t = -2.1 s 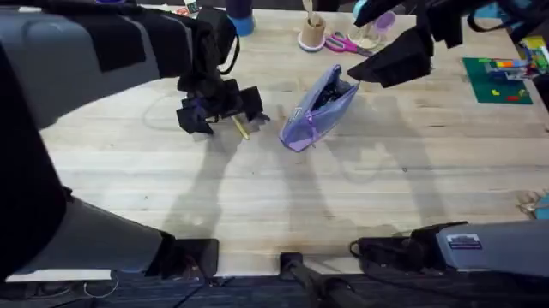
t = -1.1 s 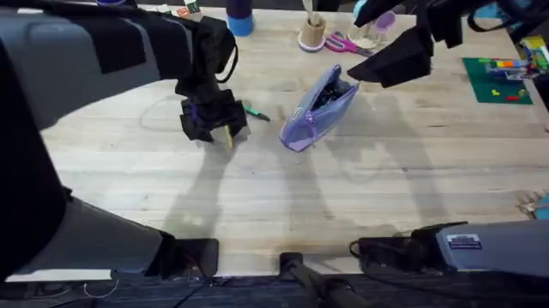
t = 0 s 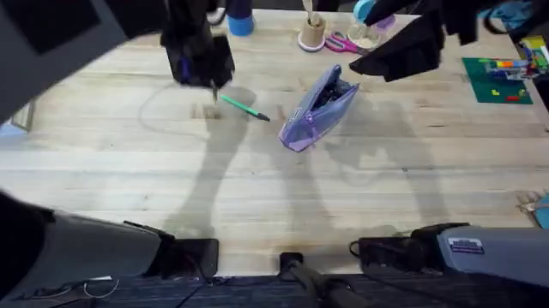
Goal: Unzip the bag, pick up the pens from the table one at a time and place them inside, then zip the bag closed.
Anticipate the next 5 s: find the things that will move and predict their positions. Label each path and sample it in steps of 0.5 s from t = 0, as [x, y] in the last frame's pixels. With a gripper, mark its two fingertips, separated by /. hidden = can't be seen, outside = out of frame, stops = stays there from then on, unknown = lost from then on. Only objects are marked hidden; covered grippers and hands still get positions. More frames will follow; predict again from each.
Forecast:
yellow pen: [213, 74] [269, 29] hidden hidden [341, 88] [329, 97] [318, 105] [313, 110] stops
robot's left gripper: [215, 84]/[215, 84] [269, 30]/[269, 30] [318, 31]/[318, 31] [345, 59]/[345, 59] [329, 101]/[329, 101] [313, 120]/[314, 121] [296, 111]/[328, 130] [311, 65]/[347, 82] [262, 60]/[285, 81] [242, 43]/[248, 75] [248, 38]/[243, 76]
robot's right gripper: [353, 62]/[367, 21] [375, 52]/[397, 3] [425, 89]/[466, 37] [435, 95]/[479, 41] [435, 94]/[480, 41] [429, 89]/[472, 37] [423, 86]/[464, 37] [423, 86]/[464, 37] [423, 83]/[465, 34] [425, 78]/[470, 28] [427, 78]/[473, 28]

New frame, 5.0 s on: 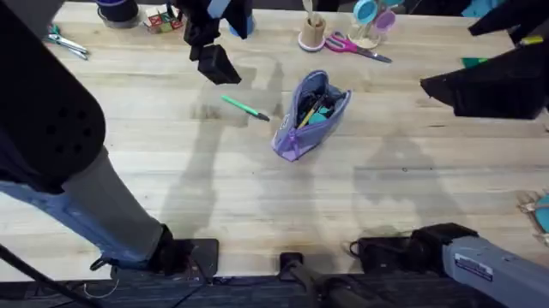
green pen with black cap: [245, 108] [245, 108] [245, 108] [245, 108] [245, 108] [245, 108] [245, 108] [255, 95] [268, 80] [296, 70] [327, 68]
robot's left gripper: [248, 38]/[243, 76] [257, 39]/[251, 77] [253, 60]/[247, 94] [254, 86]/[247, 113] [249, 84]/[241, 111] [251, 90]/[242, 118] [249, 96]/[244, 112] [246, 107]/[246, 107] [253, 85]/[253, 85] [297, 73]/[297, 73] [331, 63]/[331, 63]
robot's right gripper: [427, 78]/[473, 28] [427, 77]/[473, 27] [427, 77]/[473, 27] [427, 75]/[474, 25] [427, 68]/[475, 17] [427, 68]/[475, 17] [427, 63]/[476, 12] [427, 63]/[476, 12] [427, 58]/[478, 6] [430, 50]/outside [432, 50]/outside

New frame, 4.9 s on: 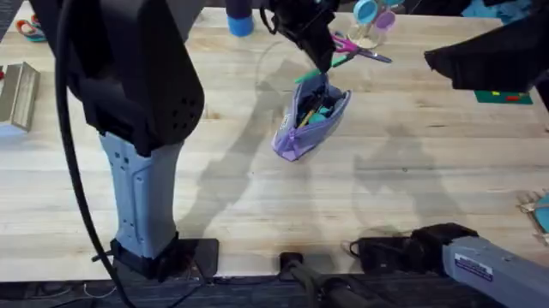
green pen with black cap: [326, 67] [333, 72] [328, 87] [323, 102] [320, 107] stops
robot's left gripper: [327, 66]/[327, 66] [335, 70]/[335, 70] [323, 102]/[324, 102] [311, 111]/[325, 117] [308, 107]/[336, 119] [325, 75]/[353, 90] [324, 64]/[352, 79] [306, 46]/[335, 62] [254, 79]/[281, 109] [242, 135]/[261, 174] [241, 137]/[260, 178]
robot's right gripper: [431, 50]/outside [432, 50]/outside [432, 50]/outside [438, 50]/outside [438, 50]/outside [438, 51]/outside [438, 46]/outside [441, 24]/outside [441, 24]/outside [441, 24]/outside [431, 43]/outside

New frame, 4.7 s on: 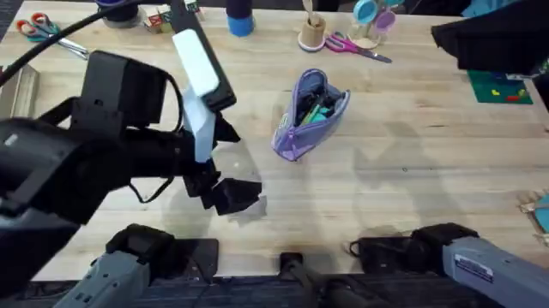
robot's right gripper: [439, 25]/outside [419, 60]/[461, 6] [411, 94]/[432, 44] [383, 117]/[402, 84] [344, 146]/[366, 125] [317, 151]/[347, 129] [308, 160]/[344, 144] [303, 161]/[339, 149] [292, 158]/[329, 149] [278, 151]/[313, 143] [269, 147]/[304, 139]

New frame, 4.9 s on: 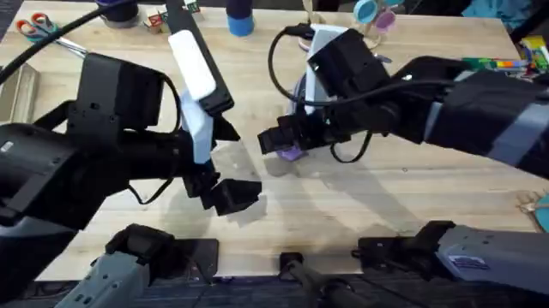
purple zipper bag: [310, 115] [308, 116] [307, 117] [310, 112] [313, 104] [309, 104] [309, 105] [308, 110] stops
robot's left gripper: [240, 139]/[260, 180] [240, 139]/[260, 180] [240, 139]/[260, 180] [240, 139]/[260, 180] [241, 136]/[261, 177] [247, 111]/[268, 155] [265, 101]/[282, 140] [273, 106]/[287, 141] [278, 108]/[288, 134] [286, 124]/[286, 124] [286, 123]/[286, 123]
robot's right gripper: [269, 146]/[304, 139] [276, 143]/[302, 138] [291, 138]/[294, 138] [296, 133]/[296, 133] [300, 122]/[300, 122] [292, 115]/[292, 115] [290, 116]/[290, 116] [287, 117]/[287, 117] [287, 116]/[287, 116] [287, 116]/[287, 116] [300, 107]/[300, 107]

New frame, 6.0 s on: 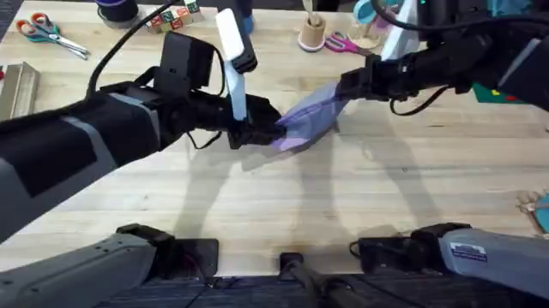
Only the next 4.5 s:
robot's left gripper: [286, 125]/[286, 125] [285, 125]/[285, 125] [285, 125]/[285, 126] [284, 125]/[284, 125] [285, 126]/[285, 126] [285, 126]/[285, 127] [282, 128]/[282, 128] [277, 113]/[289, 145] [277, 109]/[291, 143] [241, 94]/[271, 128]
robot's right gripper: [341, 94]/[342, 94] [346, 89]/[346, 89] [348, 82]/[348, 82] [351, 81]/[351, 81] [356, 93]/[356, 93] [353, 95]/[353, 95] [364, 79]/[396, 91] [382, 70]/[419, 81] [374, 78]/[413, 82] [368, 109]/[409, 101]

